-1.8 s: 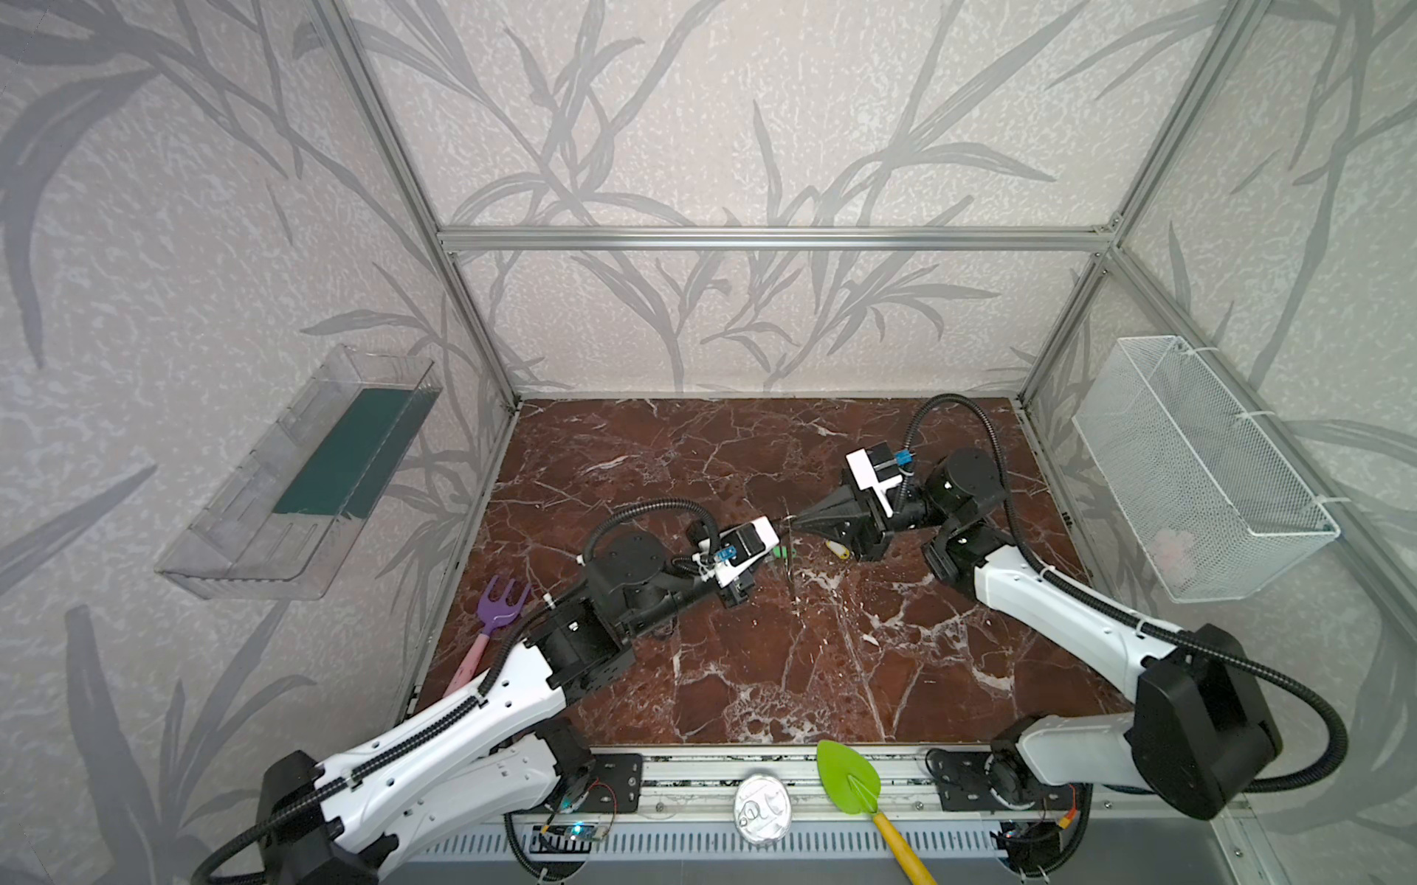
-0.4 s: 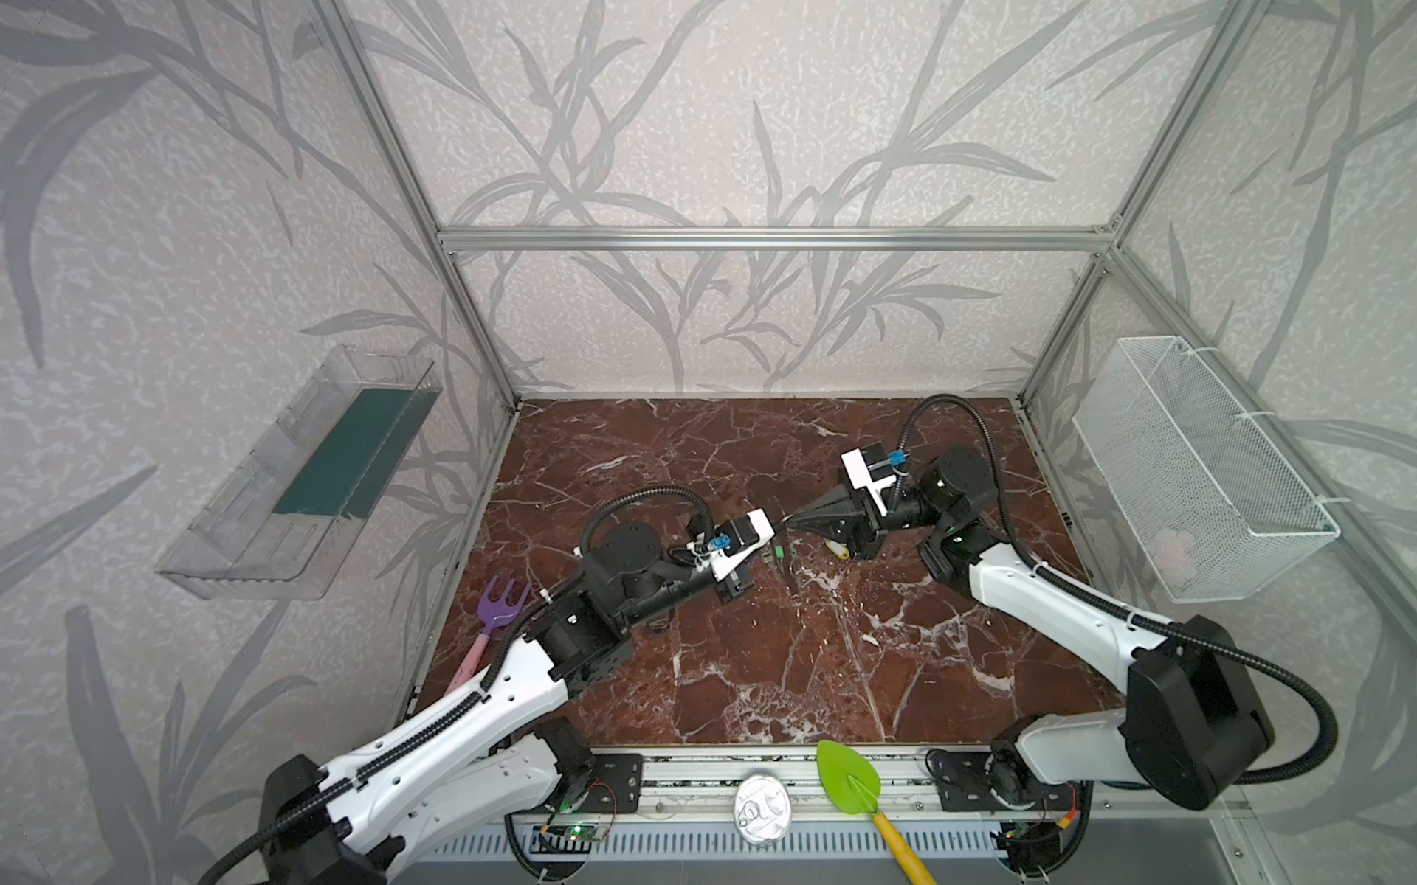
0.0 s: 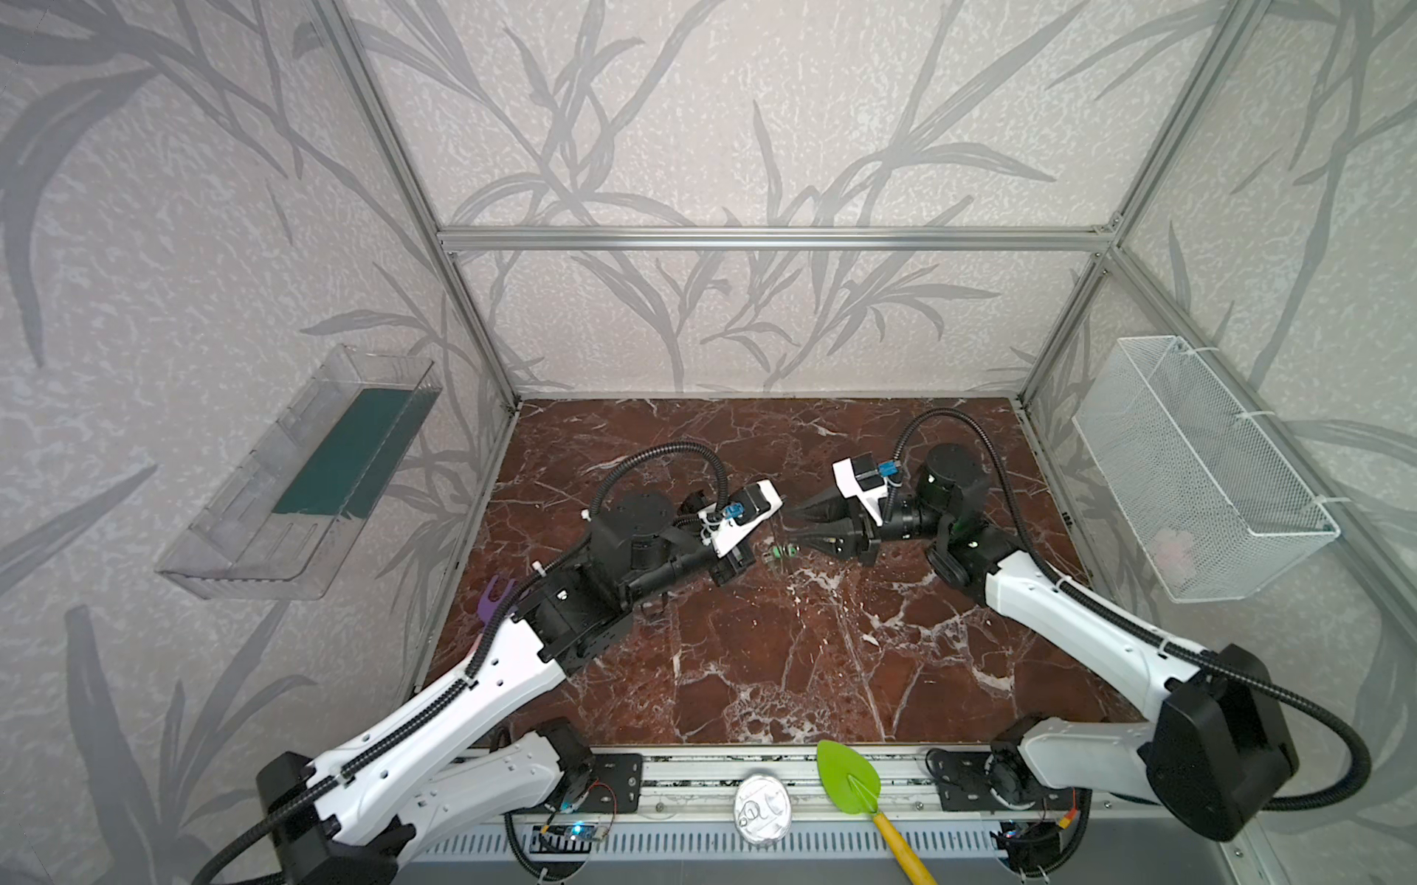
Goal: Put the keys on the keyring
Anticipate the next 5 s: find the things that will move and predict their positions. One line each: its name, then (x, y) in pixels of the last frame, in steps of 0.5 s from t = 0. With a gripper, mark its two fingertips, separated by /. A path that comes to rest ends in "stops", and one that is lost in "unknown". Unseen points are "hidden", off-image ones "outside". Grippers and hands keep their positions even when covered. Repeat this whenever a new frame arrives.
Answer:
left gripper: (777, 520)/(779, 527) (784, 522)/(786, 529) (795, 524)/(797, 531) (803, 524)/(805, 531) (804, 524)/(806, 531) (804, 524)/(806, 531) (792, 516)/(795, 521) (778, 504)/(781, 509) (776, 499)/(778, 504) (778, 493)/(781, 498) (780, 488)/(783, 493)
right gripper: (784, 516)/(786, 538) (804, 504)/(799, 538) (782, 516)/(782, 540) (778, 518)/(778, 540) (776, 521)/(777, 539) (775, 524)/(777, 538) (777, 515)/(778, 525) (779, 503)/(779, 509) (779, 498)/(779, 502) stops

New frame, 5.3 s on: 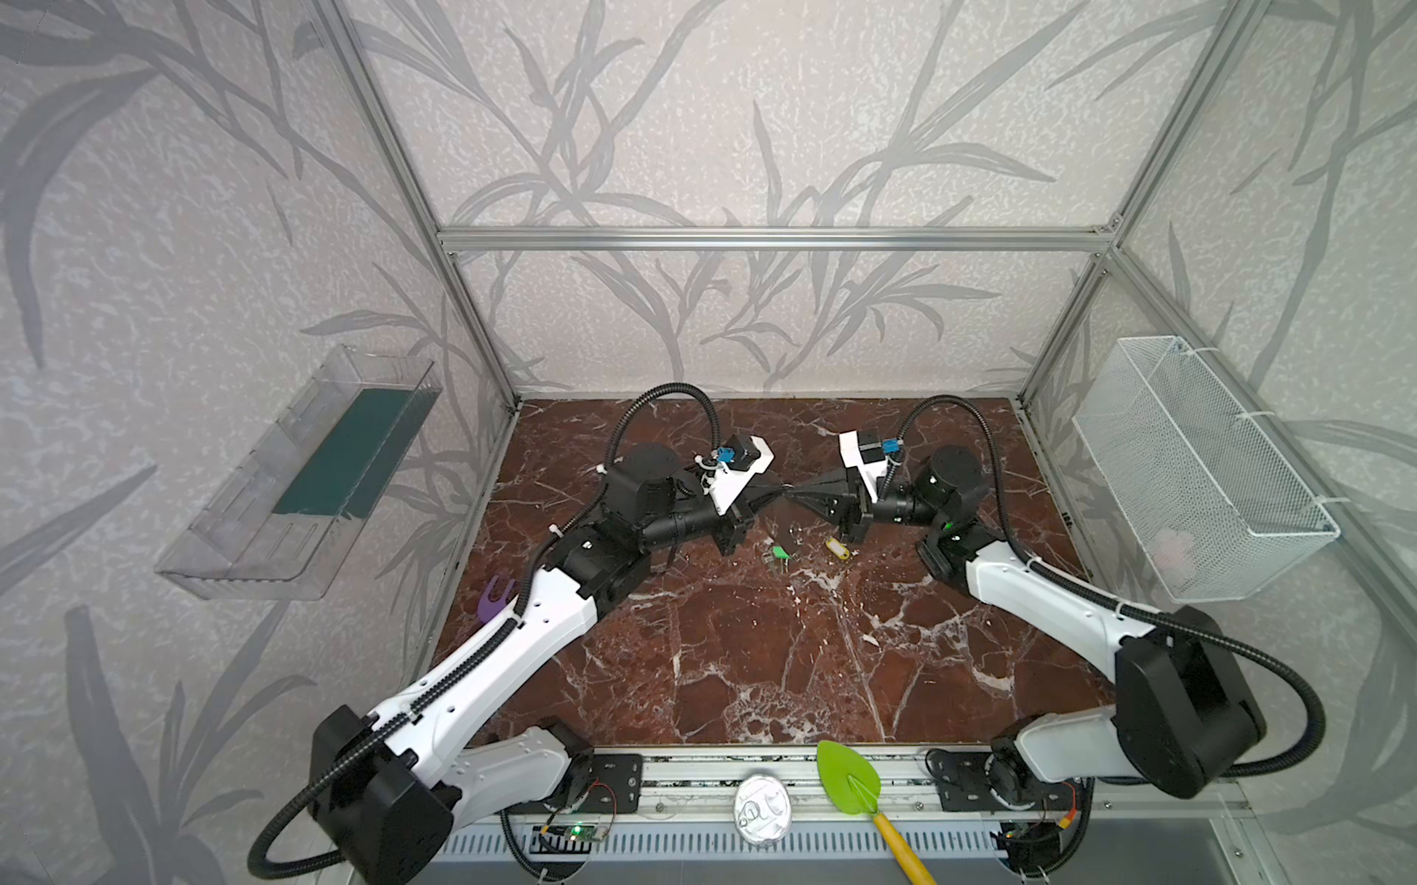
metal keyring with flat plate: (779, 527) (777, 524) (748, 520) hidden hidden hidden hidden hidden hidden hidden hidden
left gripper: (782, 487)/(784, 493) (775, 493)/(777, 500) (748, 493)/(751, 500) (731, 511)/(735, 516) (724, 527)/(728, 529) (722, 542)/(726, 544) stops
right gripper: (786, 487)/(786, 493) (786, 496)/(788, 518) (813, 493)/(804, 513) (828, 511)/(817, 524) (832, 524)/(821, 533) (837, 540)/(828, 549) (834, 541)/(826, 550) (832, 543)/(826, 551) (831, 544)/(826, 551) (831, 546)/(826, 551) (832, 529)/(828, 533)

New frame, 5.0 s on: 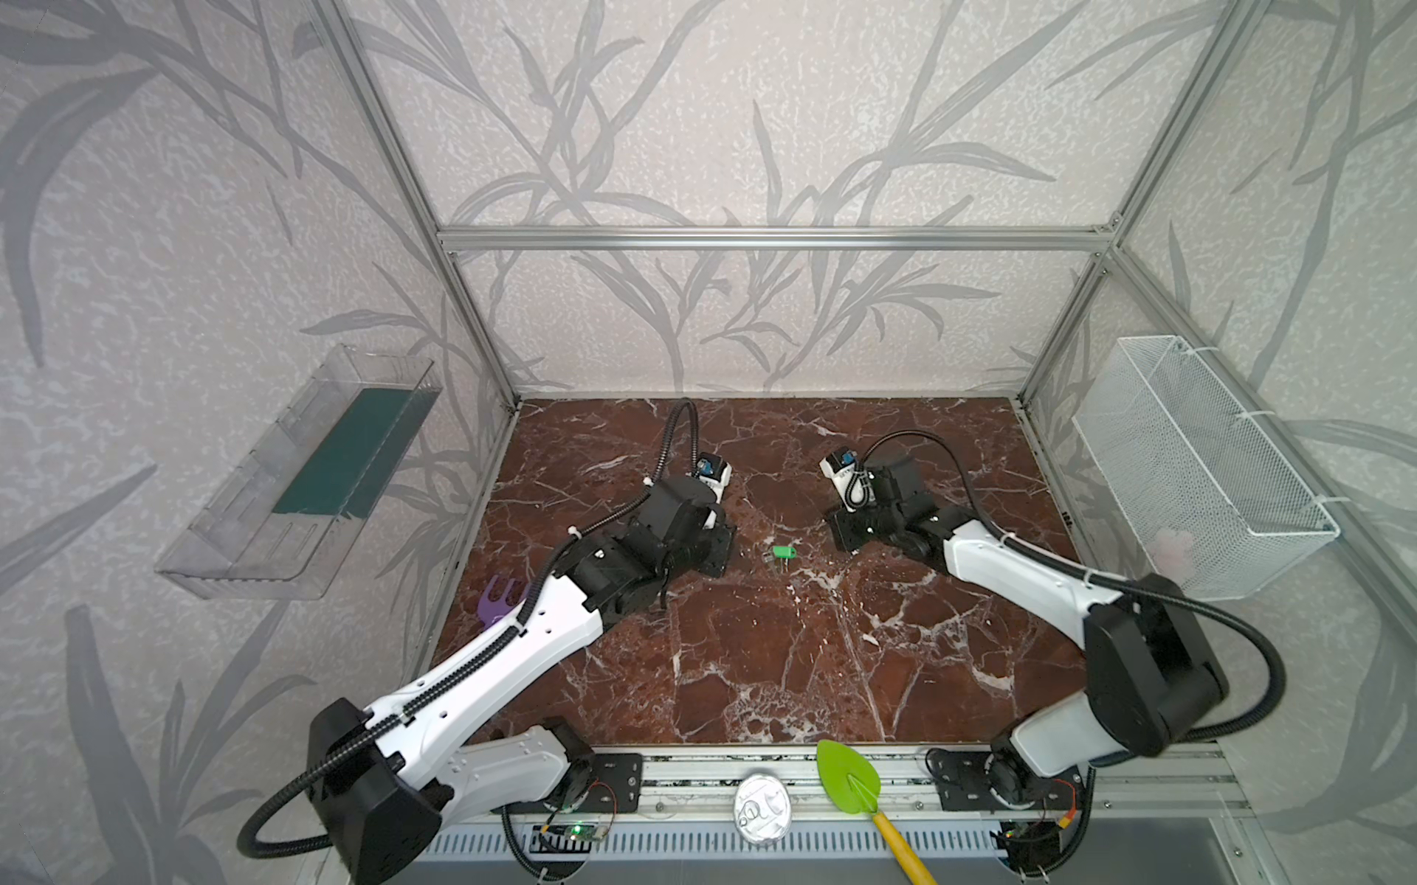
left gripper: (724, 553)/(728, 555) (753, 549)/(757, 553) (764, 542)/(766, 546) (769, 540)/(771, 544) stops
right gripper: (832, 529)/(828, 533) (784, 527)/(784, 531) (775, 531)/(775, 535) (773, 529)/(773, 533) (773, 529)/(773, 533) (773, 527)/(773, 531) (775, 524)/(775, 529) (782, 522)/(782, 527) stops

